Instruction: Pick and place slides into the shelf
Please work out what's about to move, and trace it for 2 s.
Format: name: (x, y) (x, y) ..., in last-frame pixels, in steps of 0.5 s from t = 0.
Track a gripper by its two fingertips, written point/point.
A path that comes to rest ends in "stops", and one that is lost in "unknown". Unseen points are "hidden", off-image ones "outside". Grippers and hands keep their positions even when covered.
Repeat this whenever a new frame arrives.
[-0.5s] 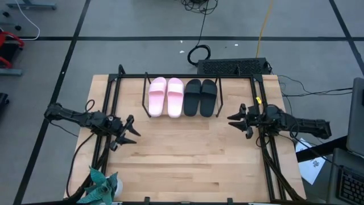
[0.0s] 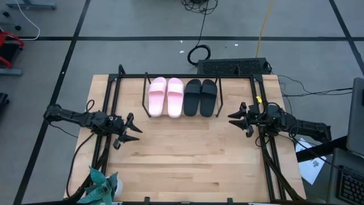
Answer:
robot's right gripper: (228, 121)/(227, 117) (227, 114)/(228, 110) stops

